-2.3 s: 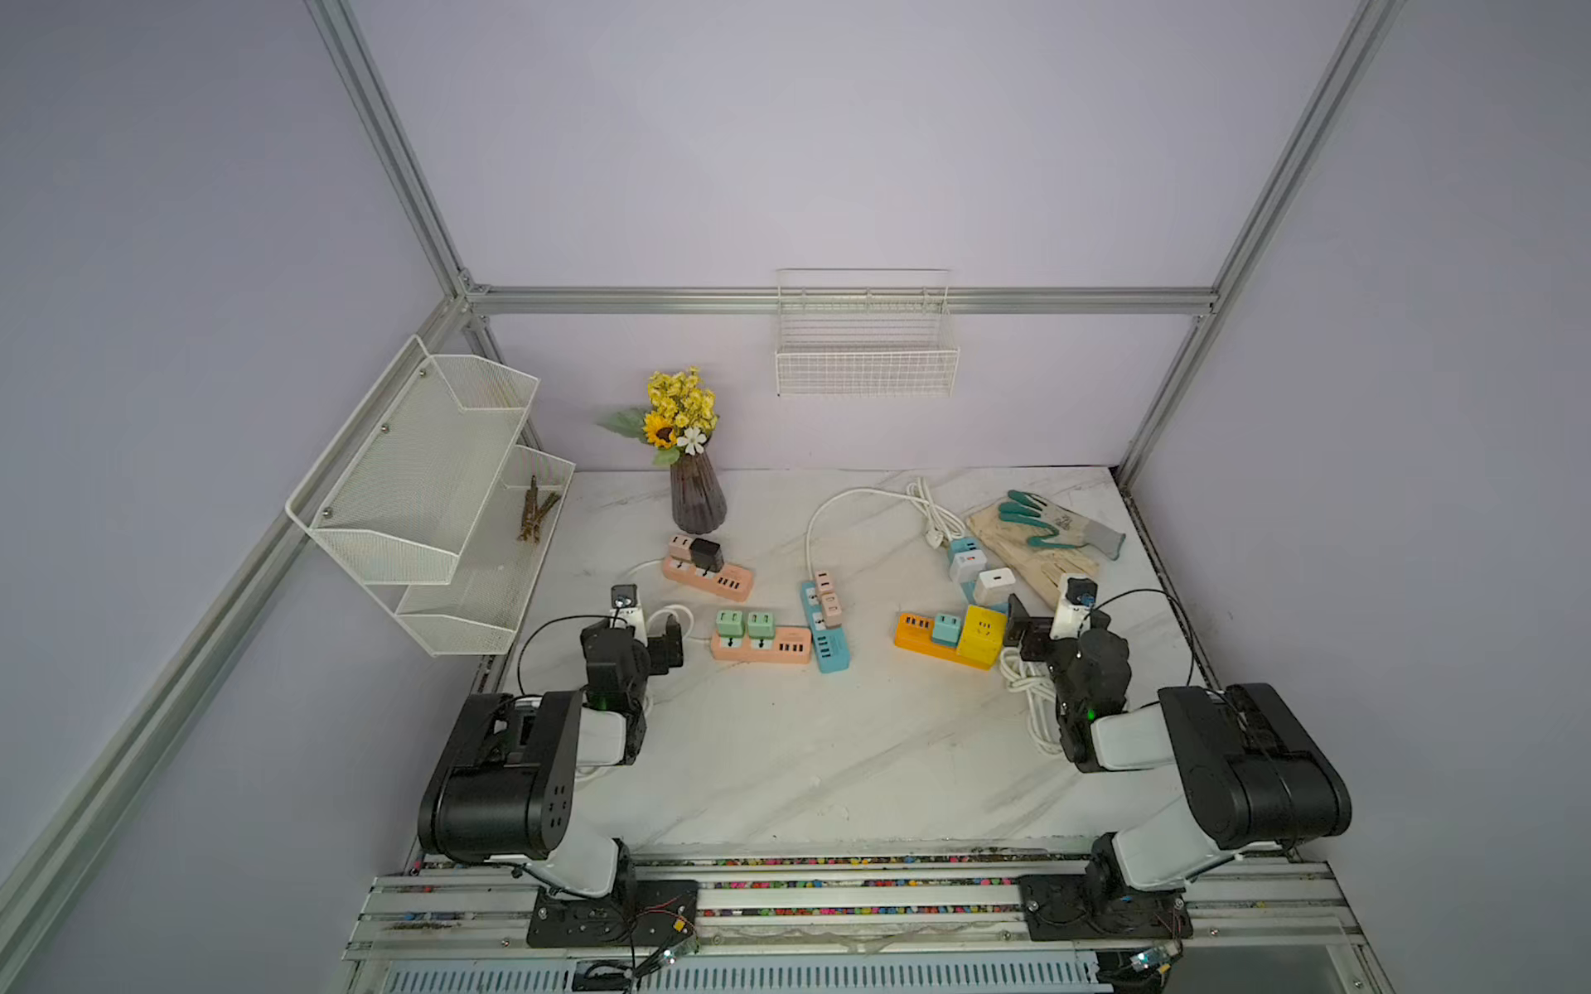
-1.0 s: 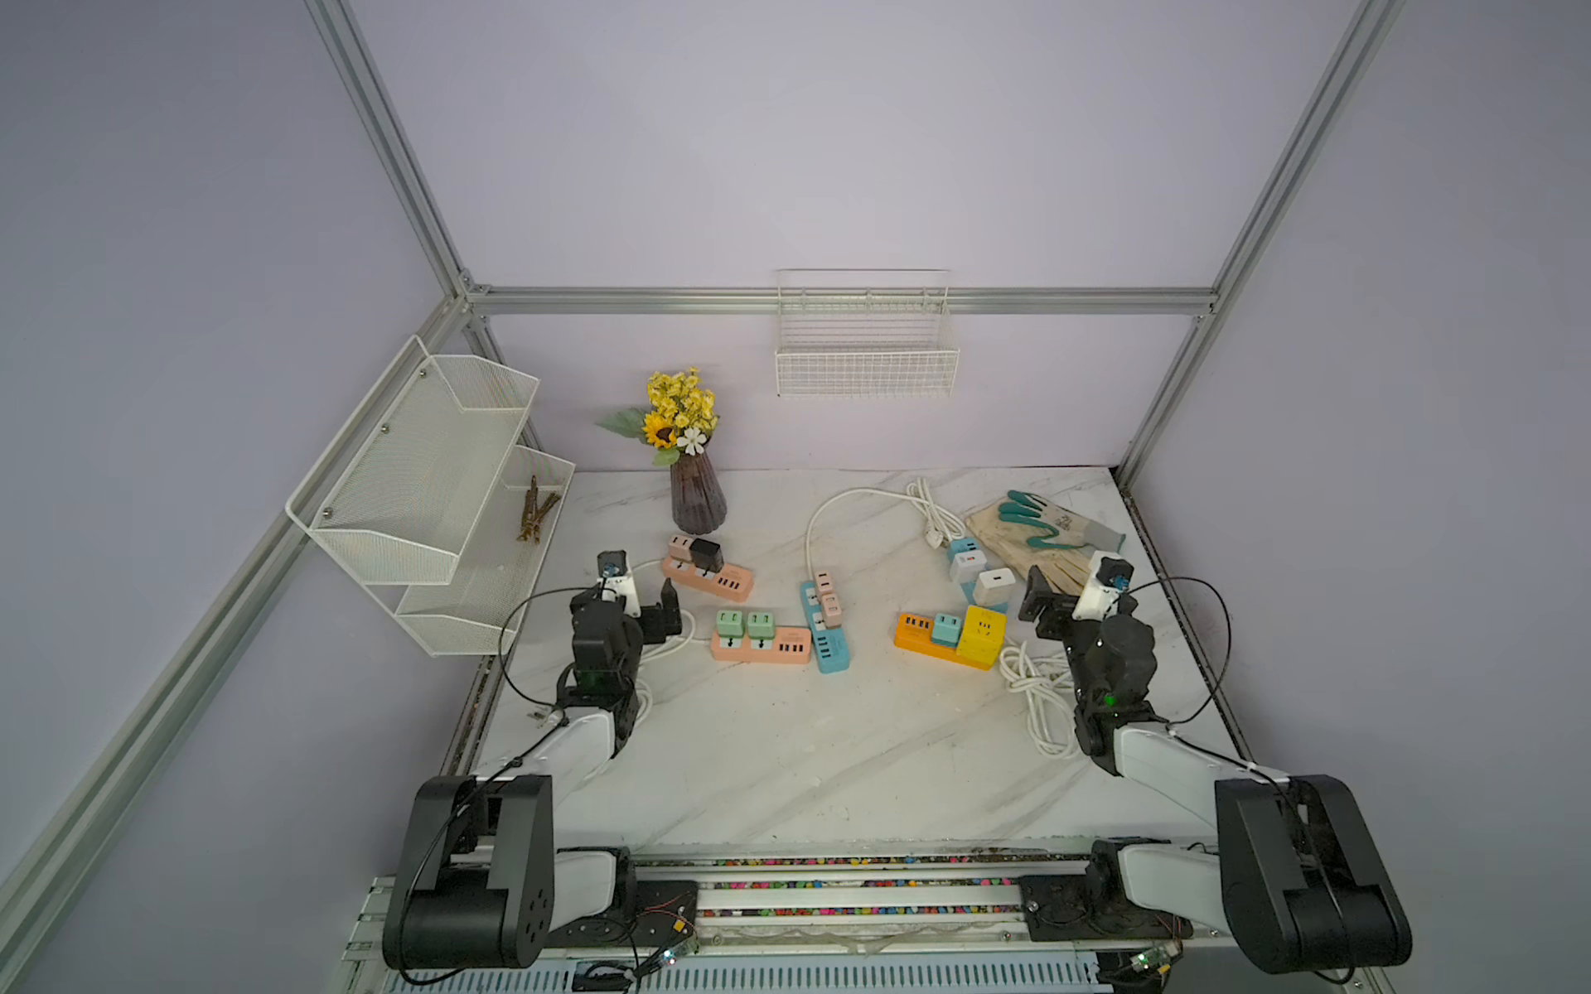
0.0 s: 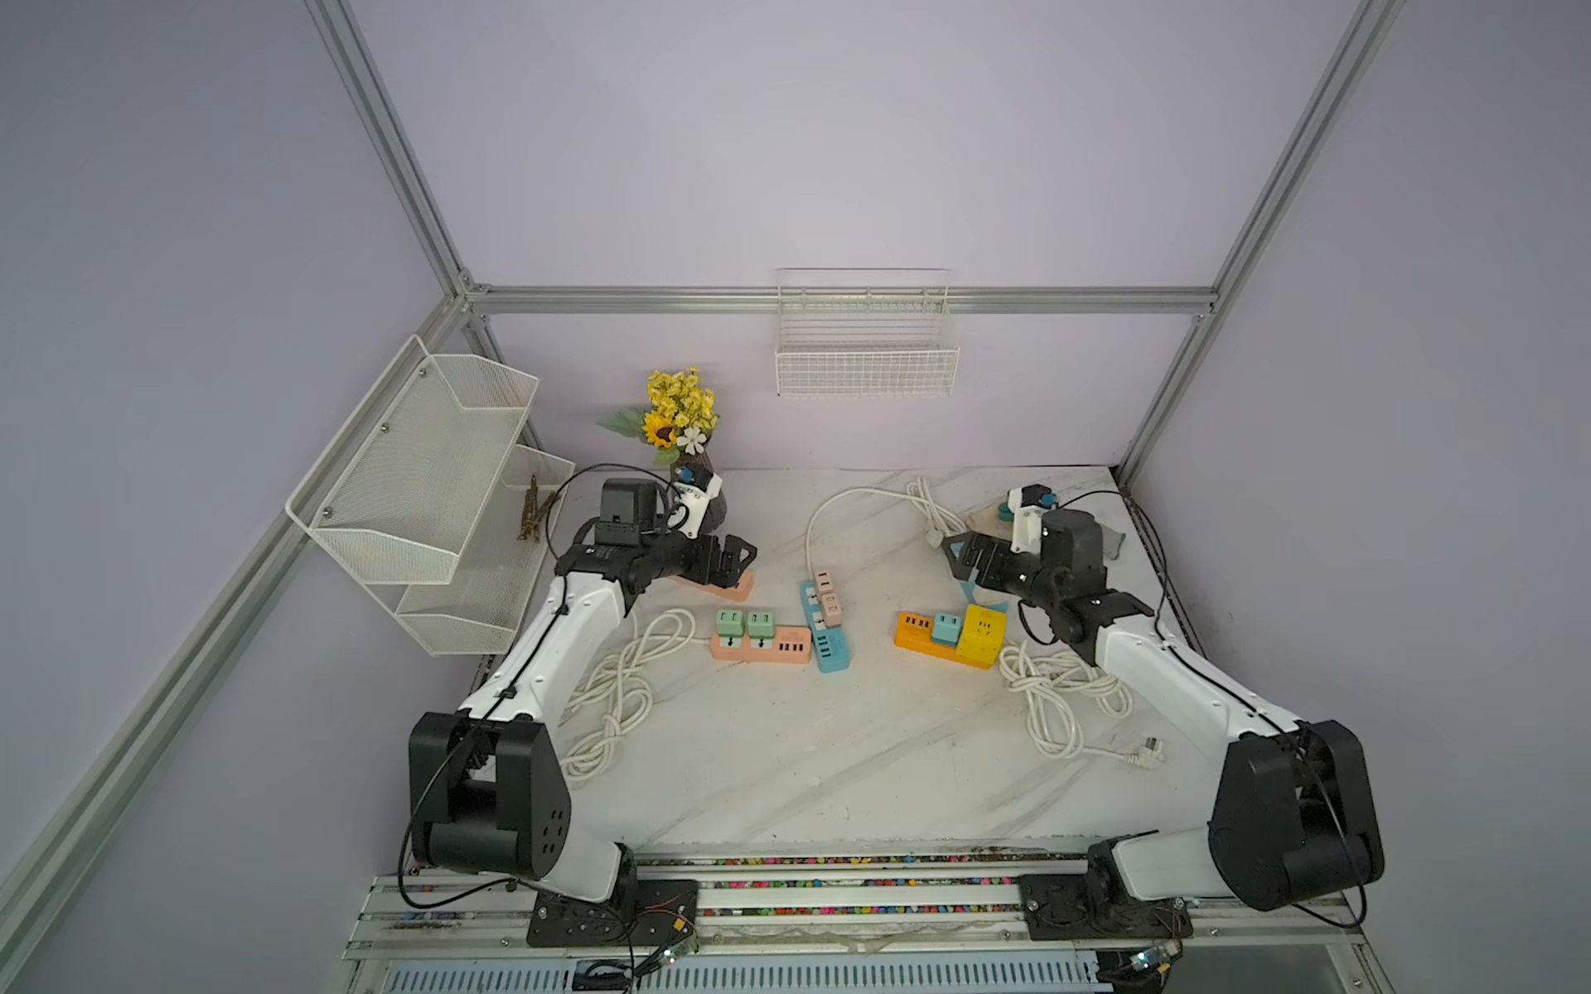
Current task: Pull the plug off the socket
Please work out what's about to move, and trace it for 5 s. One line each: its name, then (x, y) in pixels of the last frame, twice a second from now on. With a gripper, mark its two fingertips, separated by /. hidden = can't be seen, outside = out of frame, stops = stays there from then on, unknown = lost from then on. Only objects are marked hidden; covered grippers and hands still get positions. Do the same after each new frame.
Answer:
green plug: (731, 624) (731, 624) (731, 624) (733, 637) (736, 658) (738, 669) (740, 675) (741, 676) (739, 670) hidden hidden
green plug: (761, 624) (761, 624) (761, 624) (763, 635) (766, 653) (769, 664) stops
pink power strip: (761, 646) (761, 646) (761, 646) (764, 656) (768, 673) (770, 687) stops
robot's left gripper: (706, 537)/(755, 553) (738, 586)/(753, 626) (736, 598)/(742, 635) (735, 622)/(737, 638) (739, 656)/(742, 669) (741, 667)/(744, 680) (744, 671)/(747, 684) (745, 672)/(748, 685) (749, 665)/(753, 678) (734, 599)/(743, 609) (737, 596)/(749, 593)
robot's right gripper: (944, 544)/(991, 555) (933, 577)/(983, 578) (935, 574)/(986, 575) (936, 573)/(987, 575) (859, 602)/(898, 601) (794, 666)/(795, 666) (788, 677)/(789, 677) stops

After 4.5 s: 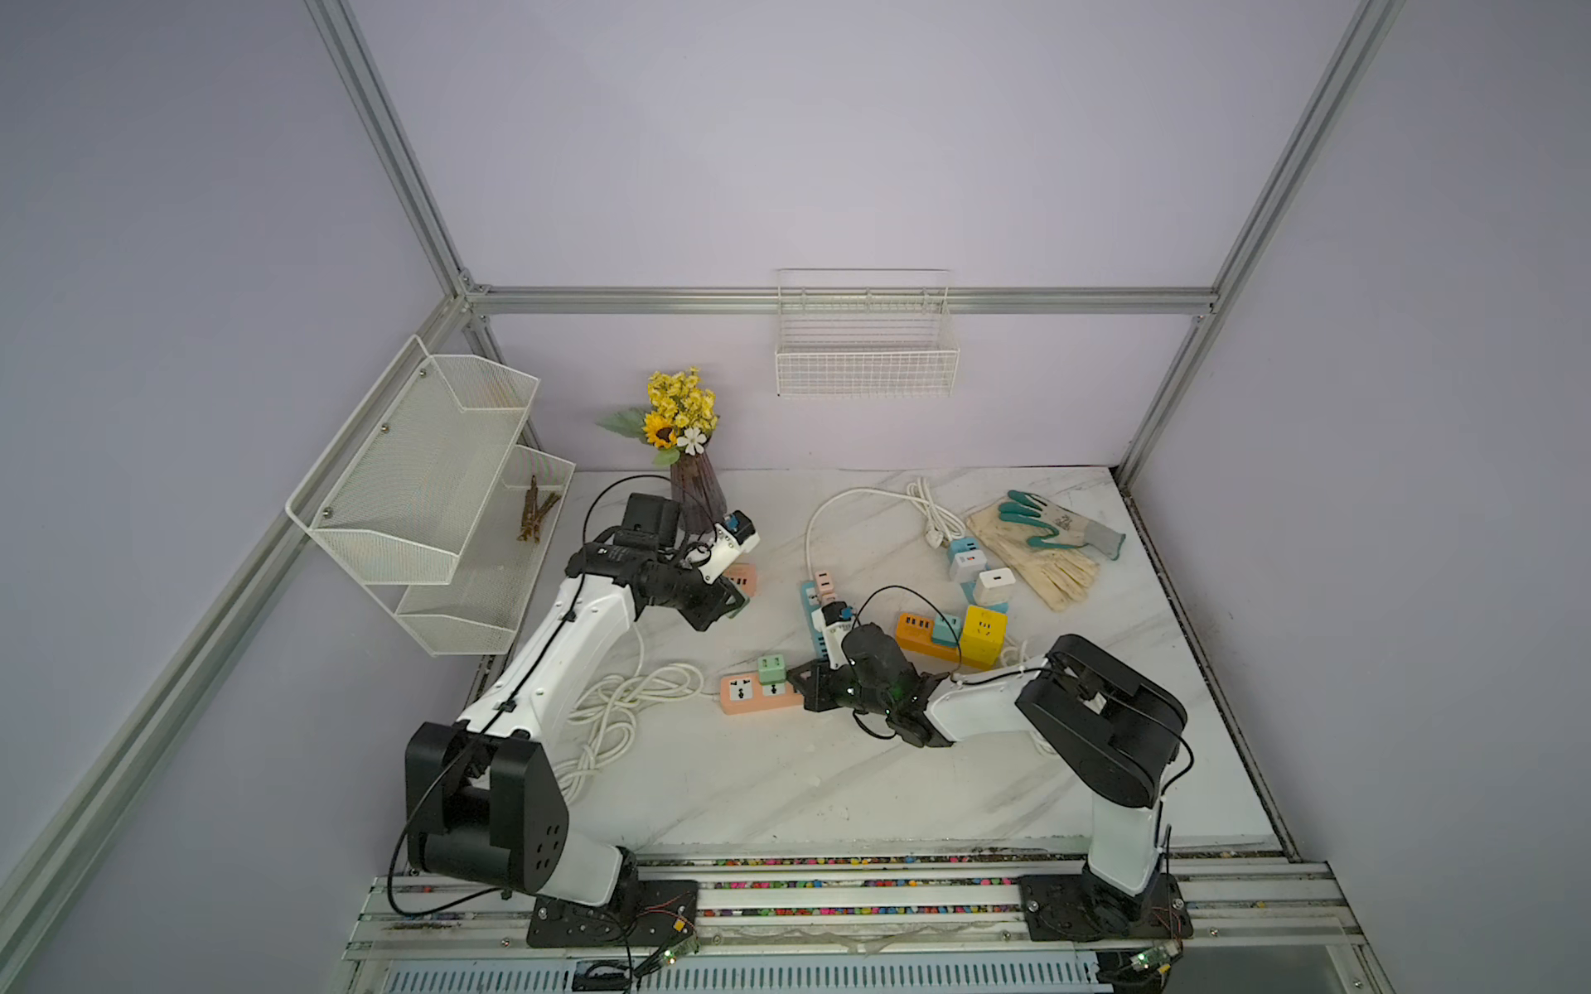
robot's left gripper: (732, 591)/(742, 601) (738, 602)/(750, 598) (716, 613)/(748, 595) (728, 612)/(747, 601) (748, 655)/(753, 652) (750, 668)/(753, 666) (747, 673)/(751, 670) (748, 673)/(751, 671) (750, 672)/(751, 670) stops
robot's right gripper: (789, 680)/(790, 680) (786, 681)/(788, 681) (783, 686)/(795, 684) (769, 666)/(783, 650) (755, 674)/(766, 648) (749, 684)/(756, 656) (756, 681)/(761, 661) (758, 676)/(764, 660) stops

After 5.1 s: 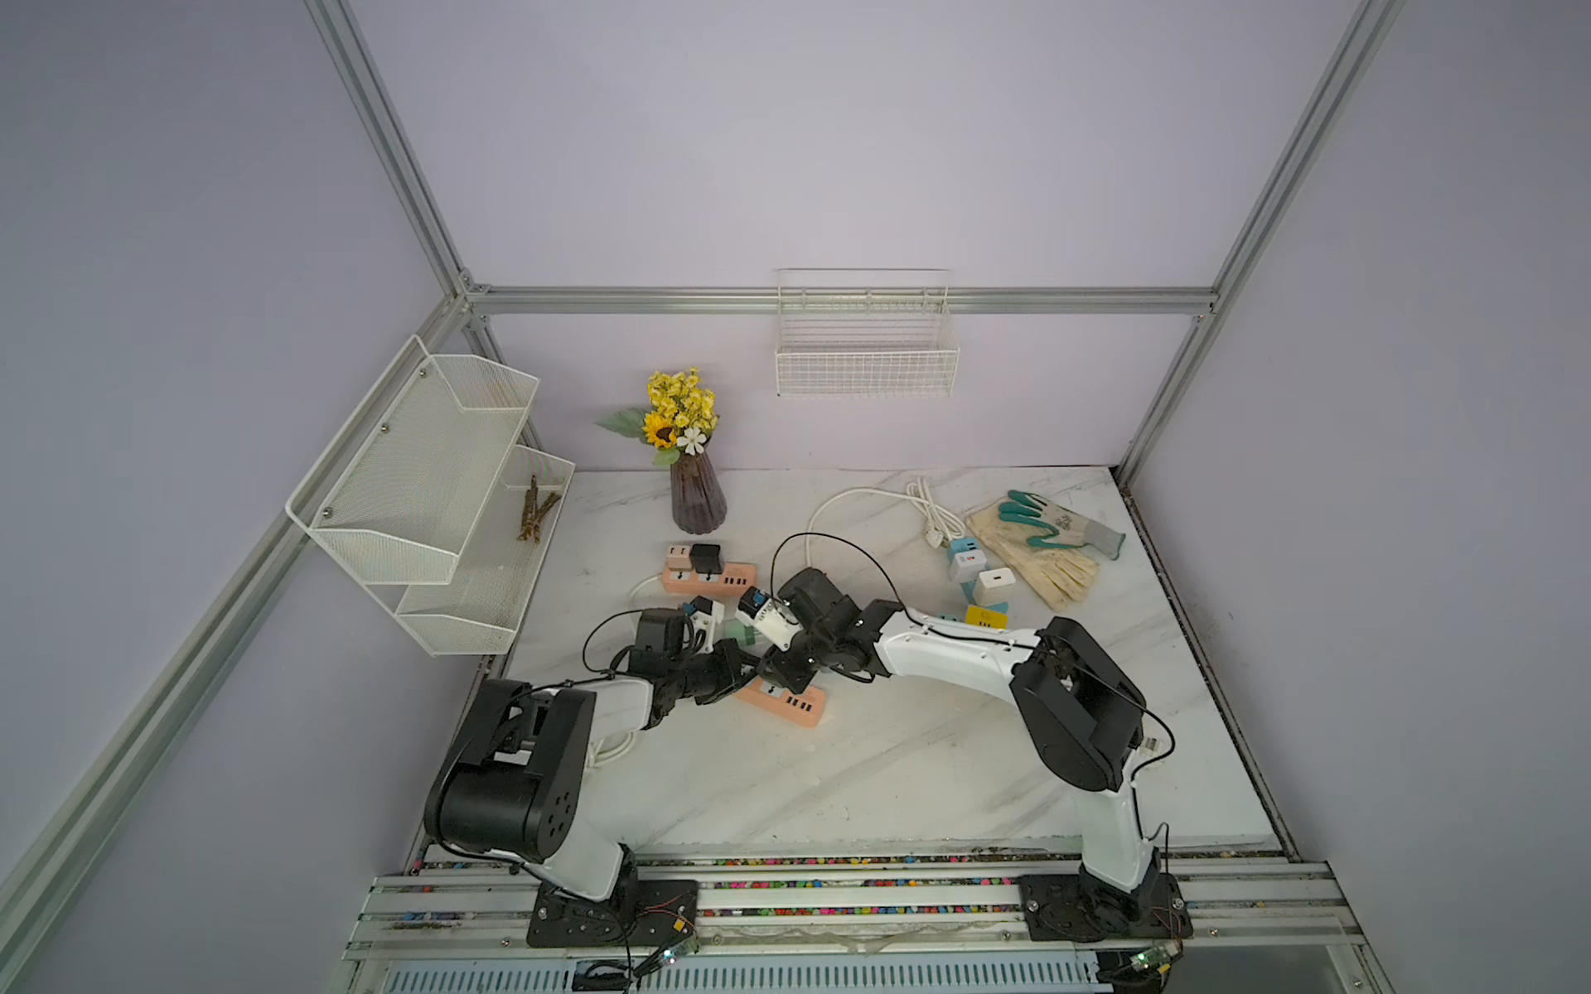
robot's left gripper: (761, 676)/(762, 675) (762, 677)/(763, 676) (759, 668)/(762, 665) (739, 582)/(757, 571) (671, 557)/(717, 539) (628, 567)/(678, 541) (716, 604)/(750, 583) (749, 627)/(773, 612) (769, 621)/(779, 612) (802, 598)/(803, 597) (817, 607)/(817, 606)
robot's right gripper: (761, 668)/(772, 655) (761, 675)/(769, 659) (781, 630)/(794, 617) (825, 710)/(839, 702) (830, 717)/(852, 707) (837, 643)/(869, 634) (823, 582)/(855, 575) (814, 605)/(842, 598) stops

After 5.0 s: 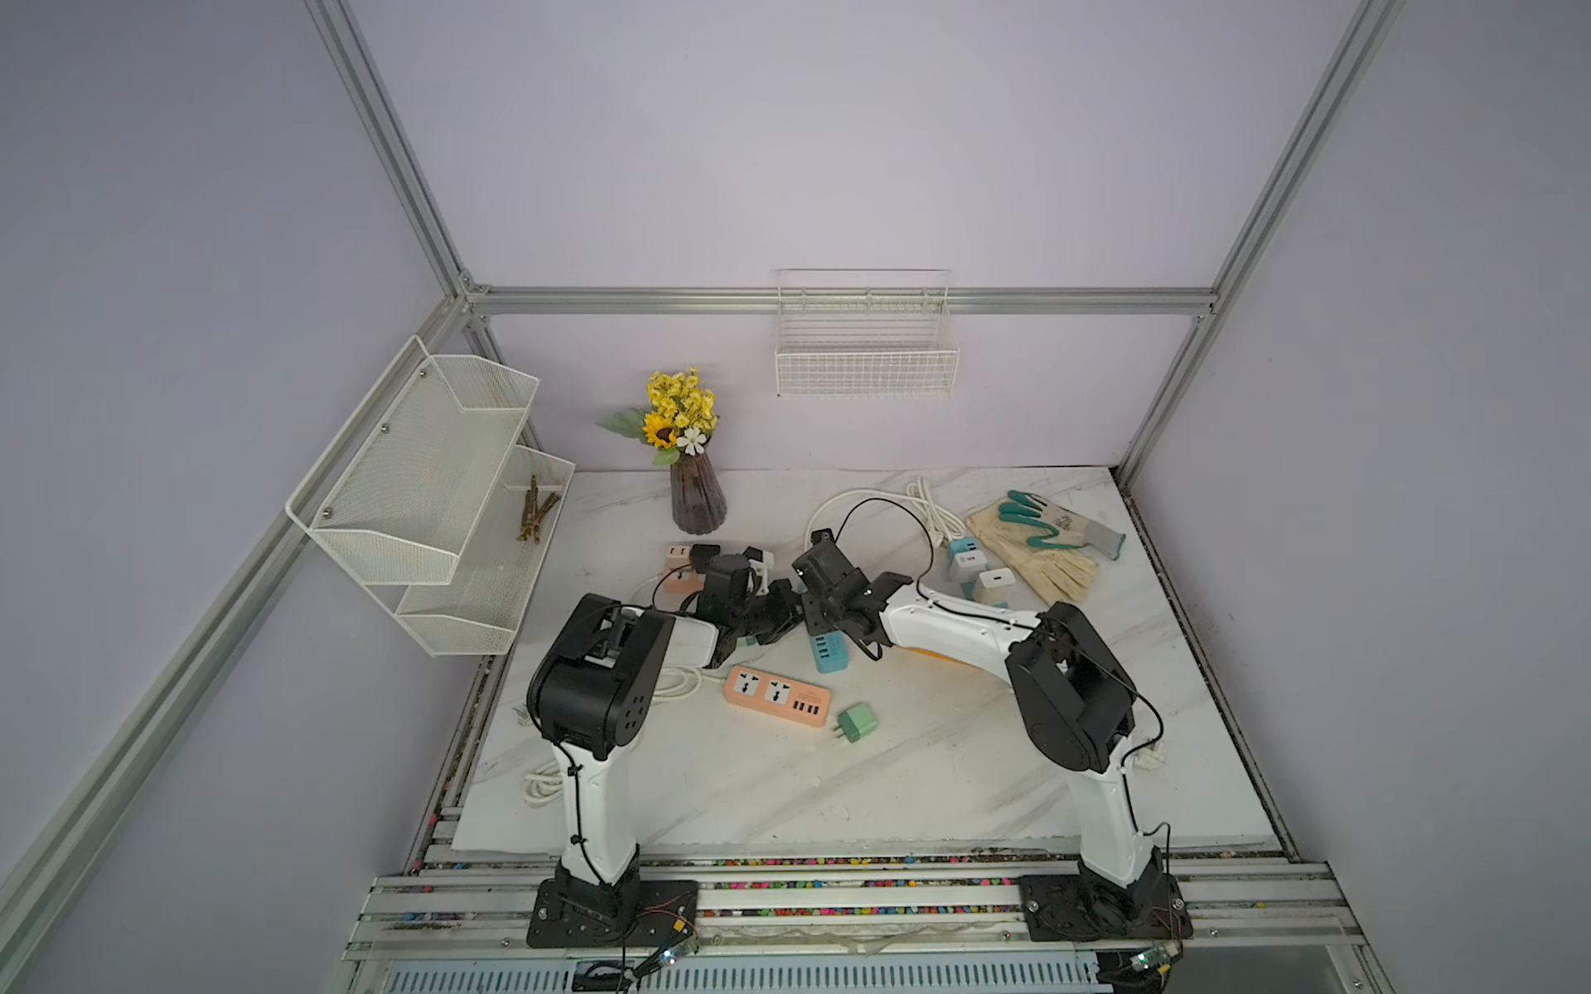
robot's right gripper: (817, 604)/(833, 601) (817, 604)/(833, 600) (811, 584)/(828, 581) (846, 572)/(863, 571) (852, 580)/(866, 583) (854, 580)/(876, 585) (827, 557)/(854, 558) (806, 573)/(833, 570) (809, 582)/(829, 579) stops

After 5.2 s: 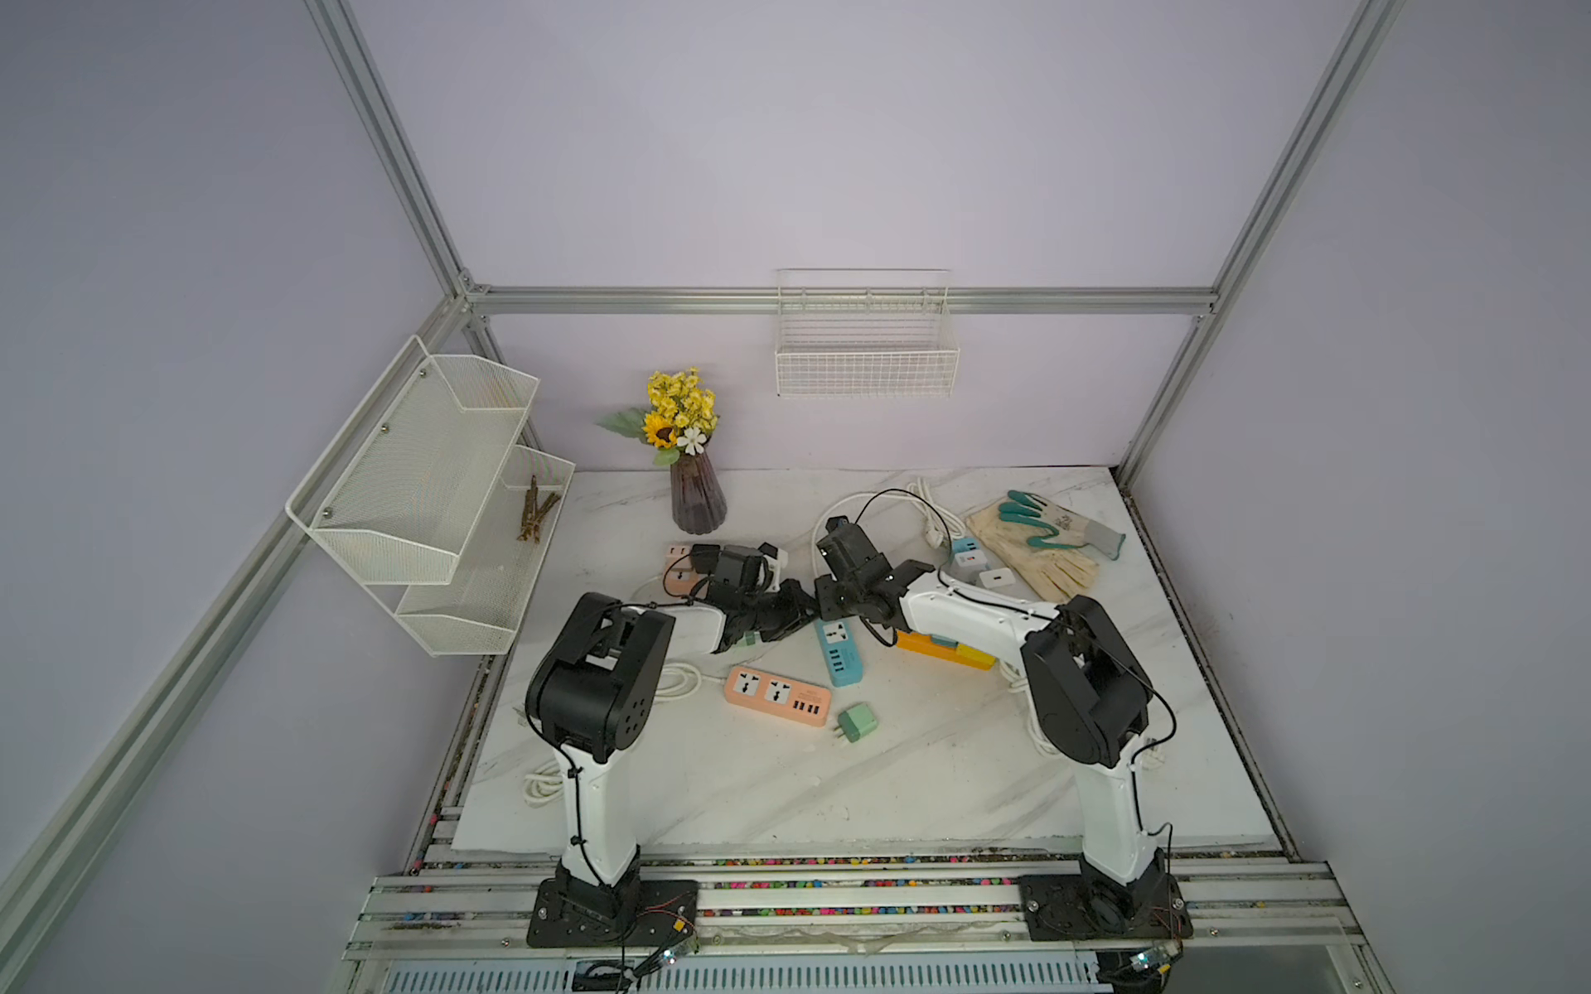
robot's left gripper: (818, 617)/(822, 614) (819, 615)/(823, 612) (820, 615)/(824, 612) (819, 611)/(824, 609) (803, 587)/(805, 585) (814, 619)/(815, 618) (811, 616)/(817, 611) (782, 570)/(800, 562) (677, 570)/(701, 551) (685, 556)/(706, 527) (705, 572)/(717, 548)
robot's right gripper: (824, 592)/(839, 589) (824, 593)/(839, 590) (825, 593)/(840, 590) (823, 590)/(838, 585) (802, 566)/(817, 564) (811, 552)/(826, 552) (854, 537)/(868, 541) (863, 533)/(890, 540) (837, 537)/(880, 539) (817, 554)/(866, 551) (807, 566)/(856, 561)

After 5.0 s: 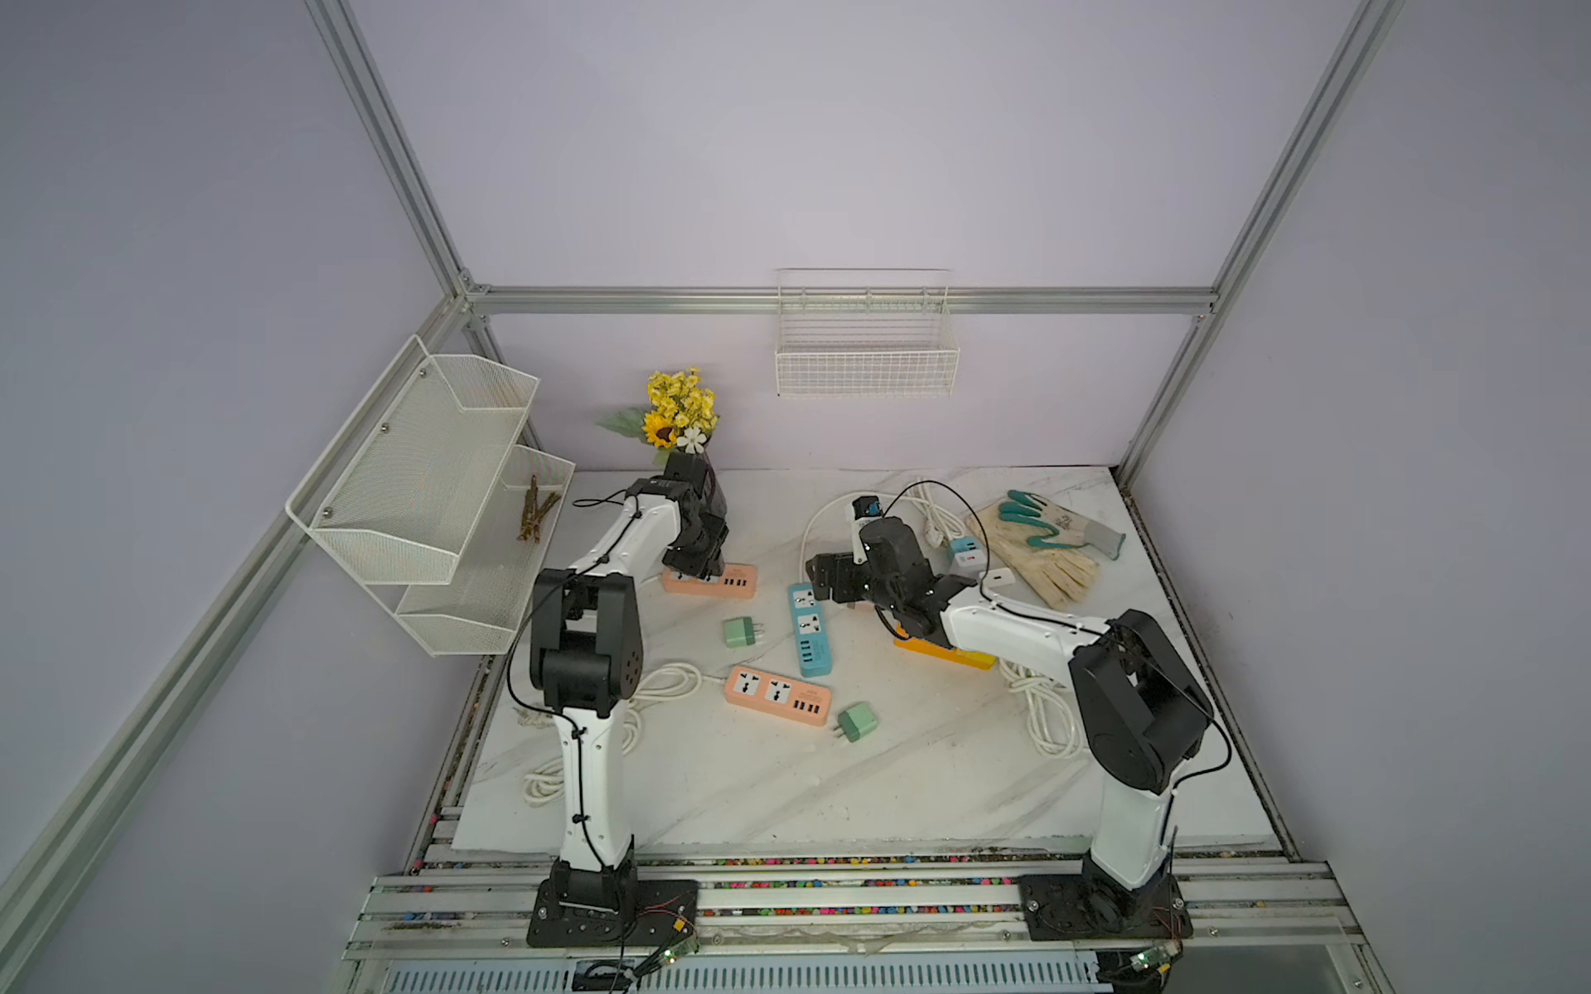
black plug: (706, 559) (711, 562) (711, 562) (712, 561) (712, 561) (705, 568) (705, 613) (699, 628) stops
robot's left gripper: (705, 572)/(717, 548) (711, 571)/(718, 556) (713, 573)/(720, 559) (715, 574)/(722, 560) (719, 573)/(727, 560) (702, 573)/(713, 560) (705, 631)/(717, 619) (687, 638)/(708, 620) (661, 595)/(681, 580) (674, 535)/(703, 527) (675, 538)/(713, 551)
robot's right gripper: (807, 566)/(856, 561) (755, 576)/(789, 568) (728, 582)/(738, 581) stops

